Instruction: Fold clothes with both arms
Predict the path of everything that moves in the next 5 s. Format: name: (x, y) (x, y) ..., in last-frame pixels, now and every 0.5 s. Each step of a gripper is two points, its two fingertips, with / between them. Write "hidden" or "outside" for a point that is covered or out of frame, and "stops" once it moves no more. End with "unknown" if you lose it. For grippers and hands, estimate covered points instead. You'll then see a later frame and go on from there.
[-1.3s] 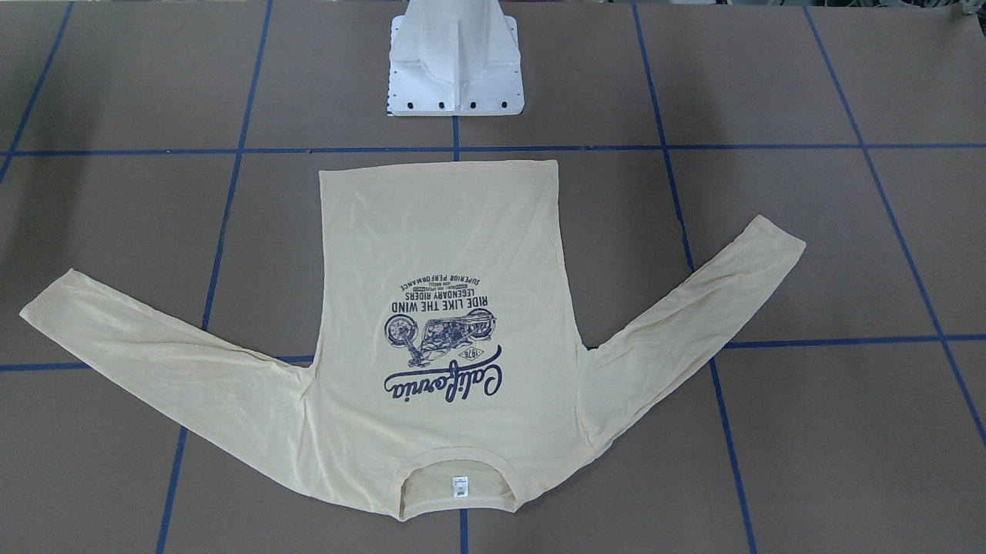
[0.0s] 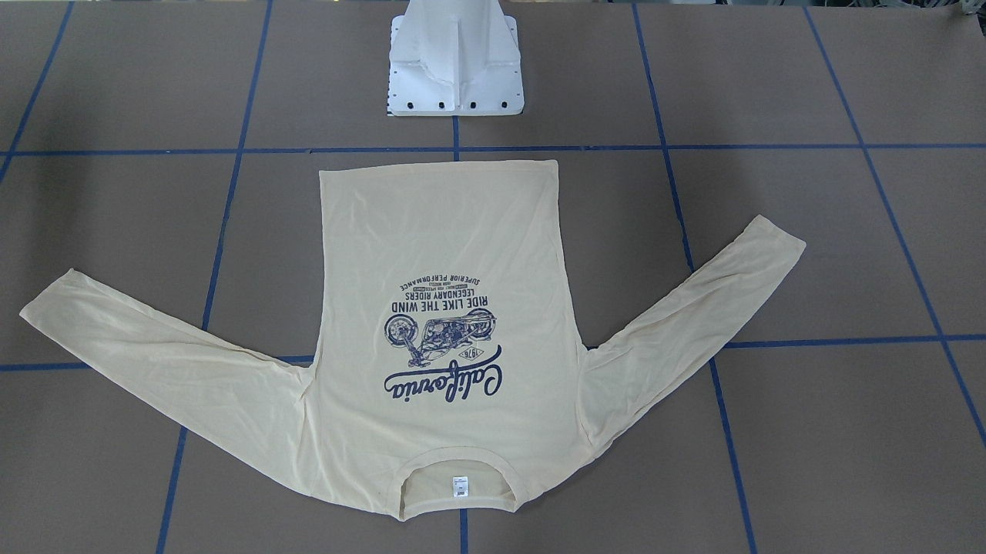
robot's right gripper: outside outside (31, 264)/outside (38, 291)/outside (48, 302)/outside (55, 303)/(12, 309) (52, 305)/(20, 310) (48, 307)/(23, 310) (39, 308)/(31, 309) (31, 311)/(30, 312) (75, 319)/(74, 319)

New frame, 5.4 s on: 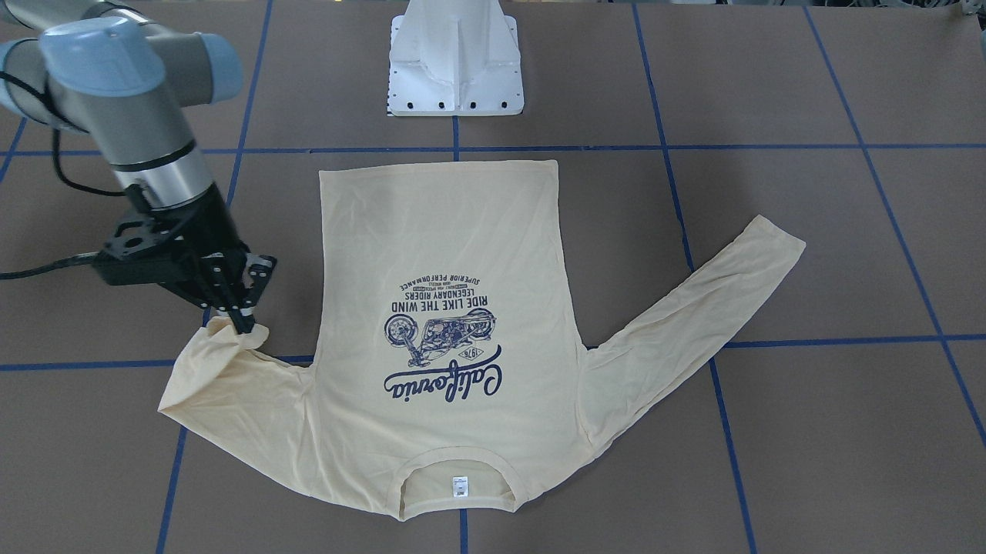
cream long-sleeve printed shirt: (444, 348) (457, 347) (464, 345) (466, 343) stops
robot's left gripper: outside outside outside outside outside outside/(916, 248) (887, 258)/(828, 239) (873, 239)/(819, 225) (840, 242)/(797, 235) (831, 249)/(800, 246) (820, 250)/(790, 247)
robot's right gripper: (243, 330)/(242, 330) (441, 352)/(440, 352) (580, 341)/(579, 341) (621, 327)/(619, 328) (657, 327)/(603, 329) (542, 355)/(465, 355) (292, 299)/(209, 311) (121, 245)/(35, 263) (41, 217)/outside (34, 214)/outside (33, 215)/outside

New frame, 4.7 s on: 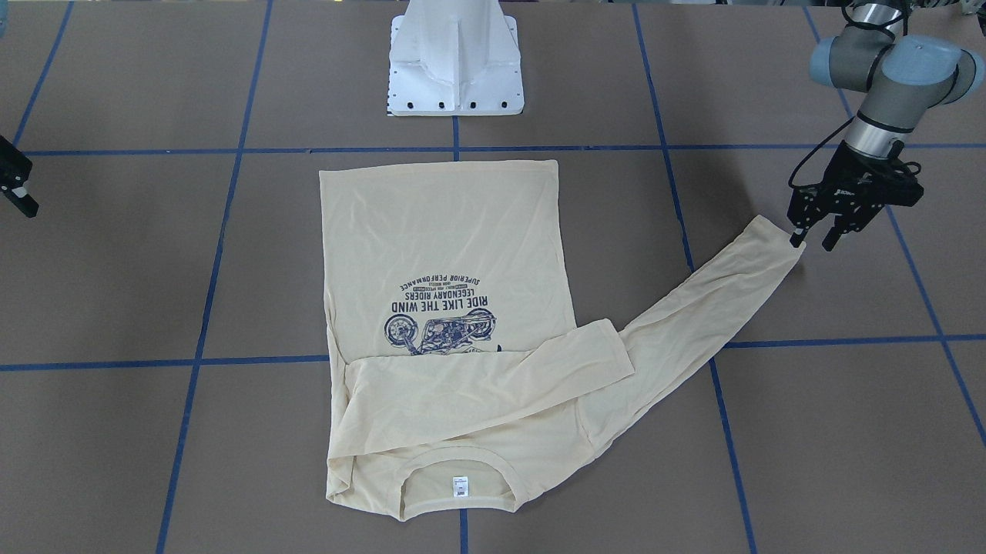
robot's left gripper: (825, 250)/(794, 247) (817, 250)/(788, 246) (812, 249)/(785, 246) (809, 248)/(784, 246) (805, 249)/(784, 247) (789, 247)/(789, 247) (760, 235)/(760, 234) (651, 253)/(651, 253) (544, 291)/(544, 291) (420, 344)/(419, 344) (356, 384)/(356, 384)
robot's right gripper: (33, 215)/outside (33, 215)/outside (30, 215)/outside (30, 214)/outside (30, 214)/outside (30, 215)/outside (30, 218)/outside (29, 224)/outside (29, 224)/outside (7, 226)/outside outside

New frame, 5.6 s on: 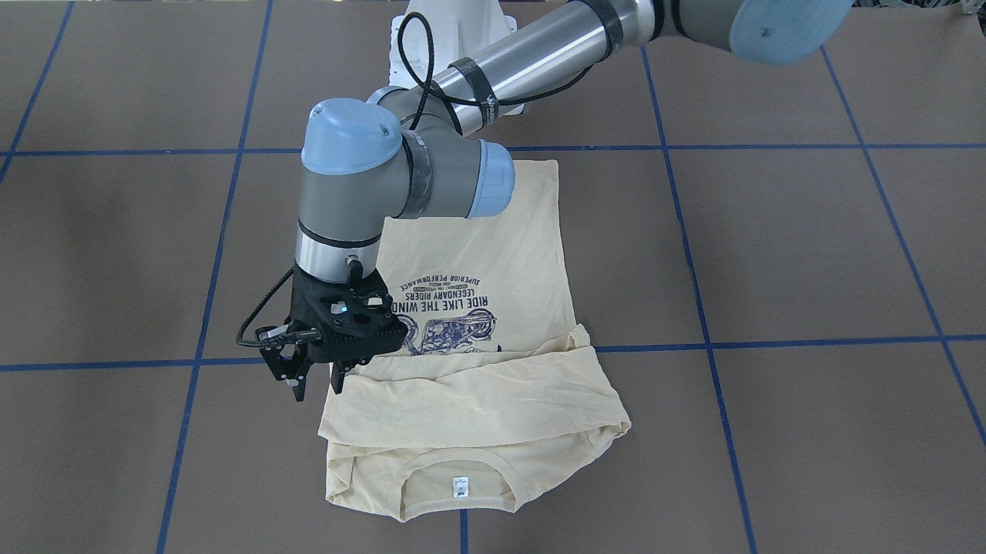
robot's left gripper: (331, 391)/(306, 395) (361, 343)/(288, 338) (476, 290)/(413, 273) (577, 242)/(521, 224) (599, 213)/(550, 200) (581, 186)/(539, 179) (564, 173)/(536, 169) (560, 170)/(536, 166) (558, 170)/(541, 168) (559, 171)/(543, 169) (552, 170)/(551, 170)
robot's right gripper: outside (22, 224)/outside (171, 200)/(106, 218) (293, 175)/(237, 186) (302, 170)/(247, 178) stops

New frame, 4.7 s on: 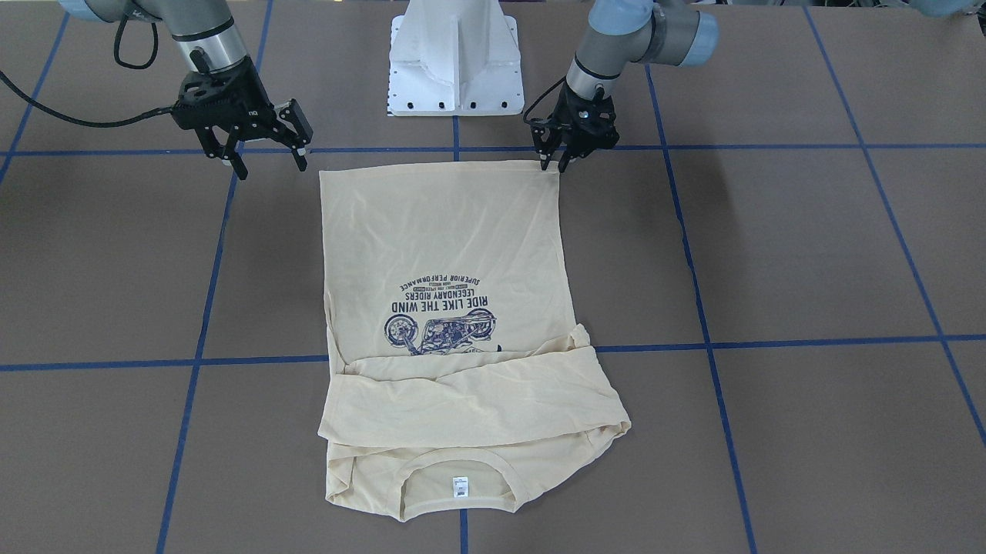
cream long-sleeve printed shirt: (453, 342) (453, 342) (453, 342) (453, 342) (453, 341) (453, 341) (453, 340) (453, 340) (452, 301) (452, 271) (455, 265)
robot's left gripper: (556, 171)/(547, 170) (549, 167)/(549, 167) (541, 156)/(541, 156) (539, 155)/(538, 155) (538, 153)/(537, 153) (537, 152)/(537, 152) (537, 151)/(537, 151) (537, 151)/(537, 151) (538, 131)/(538, 131) (551, 49)/(550, 49) (553, 25)/(553, 25)
robot's right gripper: (303, 170)/(248, 178) (304, 170)/(249, 178) (321, 175)/(269, 180) (333, 180)/(288, 184) (337, 184)/(312, 186) (336, 180)/(314, 182) (332, 180)/(316, 181) (326, 179)/(325, 179) (332, 132)/(331, 132) (331, 49)/(330, 50) (324, 49)/(323, 49)

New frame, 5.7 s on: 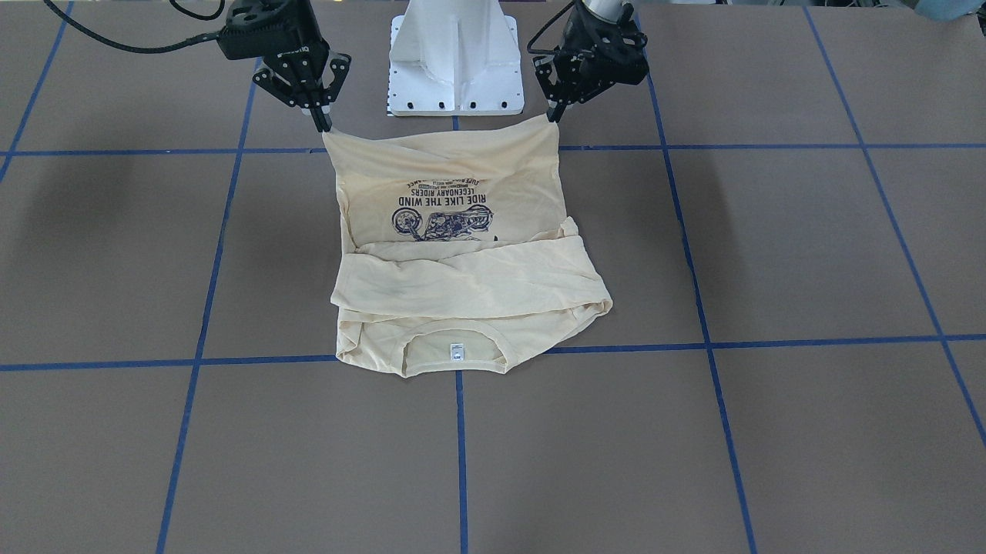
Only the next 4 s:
cream long-sleeve printed shirt: (459, 255) (462, 273) (463, 278) stops
robot's left gripper: (558, 135)/(557, 135) (581, 166)/(581, 166) (587, 226)/(587, 226) (598, 283)/(597, 283) (606, 307)/(606, 307) (617, 307)/(583, 306) (629, 266)/(575, 257) (594, 225)/(547, 217) (577, 217)/(542, 212)
robot's right gripper: (325, 148)/(324, 148) (316, 202)/(315, 202) (313, 245)/(312, 245) (322, 291)/(321, 291) (319, 316)/(318, 316) (346, 322)/(309, 320) (350, 309)/(287, 312) (342, 301)/(278, 305) (342, 300)/(278, 304)

